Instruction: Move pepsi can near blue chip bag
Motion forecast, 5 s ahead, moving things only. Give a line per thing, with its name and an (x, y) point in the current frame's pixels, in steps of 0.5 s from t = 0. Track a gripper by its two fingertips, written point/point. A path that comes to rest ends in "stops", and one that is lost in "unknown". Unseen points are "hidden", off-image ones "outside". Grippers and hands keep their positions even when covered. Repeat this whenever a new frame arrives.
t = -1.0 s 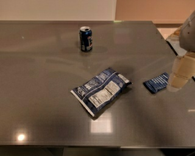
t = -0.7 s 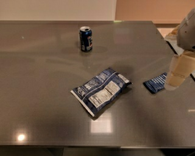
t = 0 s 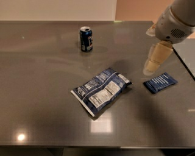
blue pepsi can: (86, 39) (86, 39) (86, 39) (86, 39) (86, 39) (86, 39) (86, 39) (86, 39) (86, 39) (88, 39) (92, 41)
robot gripper: (147, 73)/(147, 33) (134, 66)/(138, 30) (119, 59)/(126, 28) (106, 57)/(117, 29) (94, 54)/(108, 30) (85, 53)/(99, 30) (80, 51)/(94, 29) (79, 47)/(91, 30) (81, 42)/(87, 34) (83, 42)/(89, 34) (88, 44)/(93, 36)

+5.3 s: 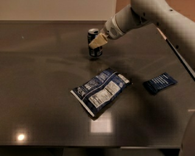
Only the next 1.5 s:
blue pepsi can: (95, 43) (99, 48) (101, 52) (103, 56)
robot gripper: (90, 46)/(95, 38) (94, 51)/(99, 43) (97, 56)/(102, 47) (99, 59)/(103, 50)

